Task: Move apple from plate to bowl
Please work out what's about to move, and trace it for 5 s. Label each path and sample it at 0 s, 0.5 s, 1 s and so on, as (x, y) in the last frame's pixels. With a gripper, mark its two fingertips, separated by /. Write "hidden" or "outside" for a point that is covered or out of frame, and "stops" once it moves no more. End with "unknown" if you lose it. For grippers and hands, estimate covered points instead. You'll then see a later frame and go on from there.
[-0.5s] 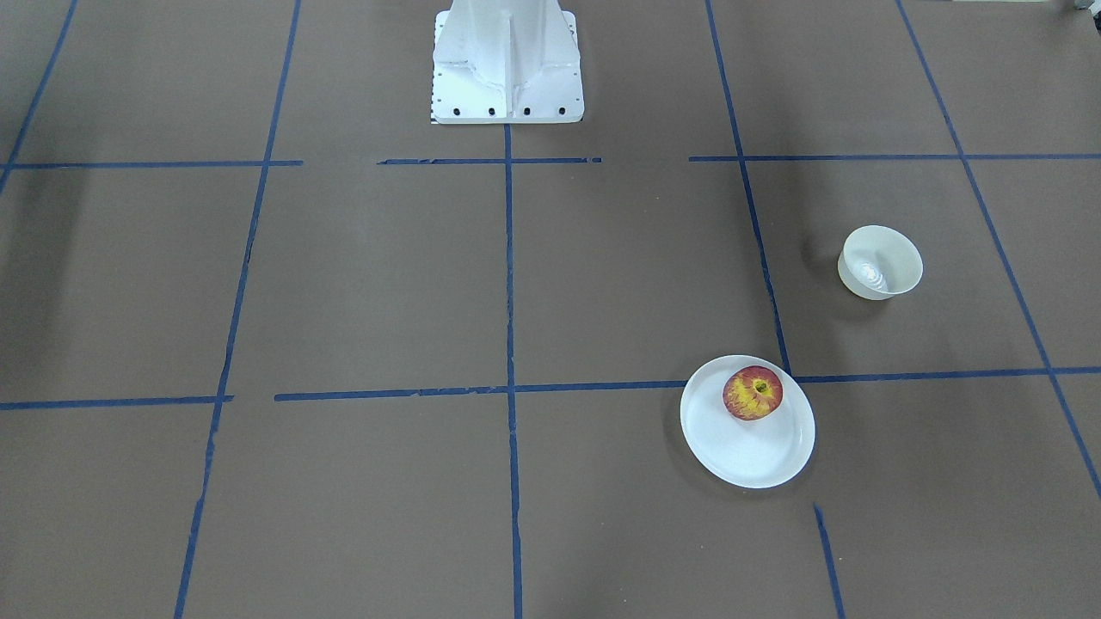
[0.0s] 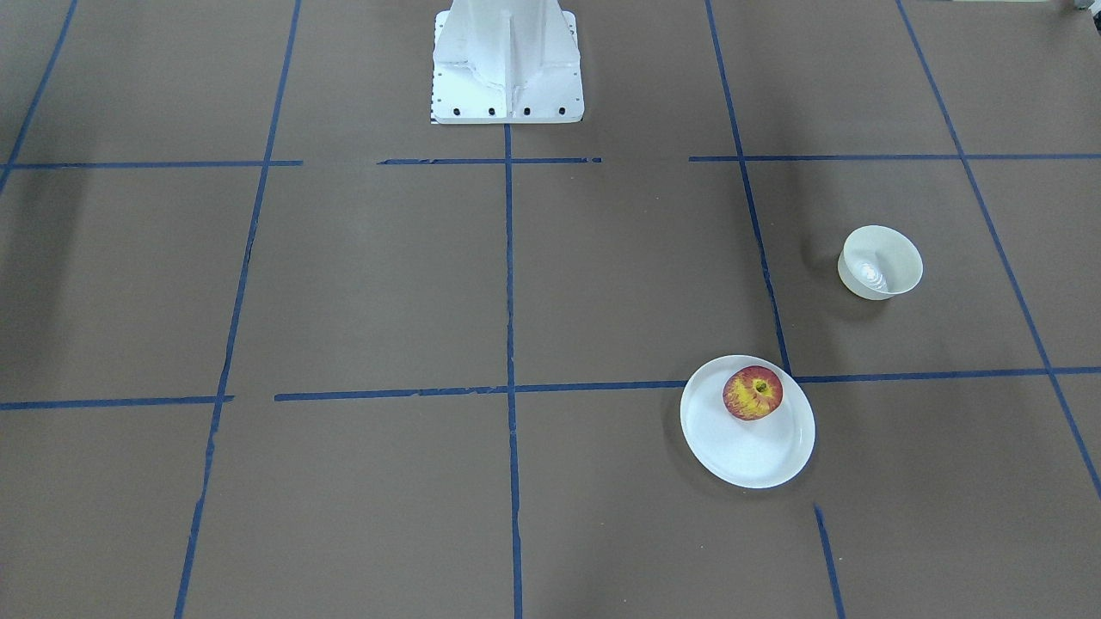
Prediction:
red-yellow apple: (752, 392) (752, 392) (752, 392) (752, 392) (752, 392) (752, 392) (752, 392) (752, 392) (765, 395) (808, 374) (873, 291)
robot's left gripper: outside outside (1092, 290)/(1012, 269) (911, 311)/(842, 302) (843, 376)/(776, 378) (806, 402)/(744, 407) (781, 393)/(721, 397) (776, 393)/(717, 396) (770, 396)/(722, 398) (821, 384)/(774, 386) (877, 290)/(830, 291)

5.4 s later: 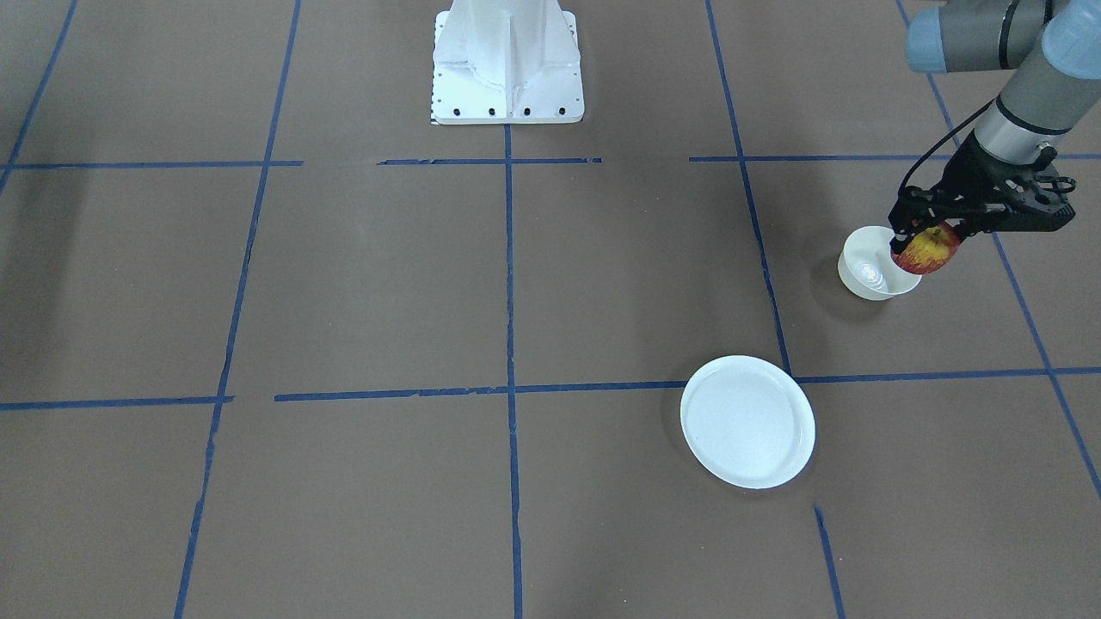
red-yellow apple: (926, 248) (913, 251) (901, 254) (891, 260) (884, 272) stops
robot's left gripper: (937, 252)/(891, 252) (915, 251)/(873, 253) (907, 255)/(866, 257) (906, 258)/(861, 259) (922, 251)/(865, 244) (1017, 268)/(949, 251) outside/(1042, 235) outside outside outside outside

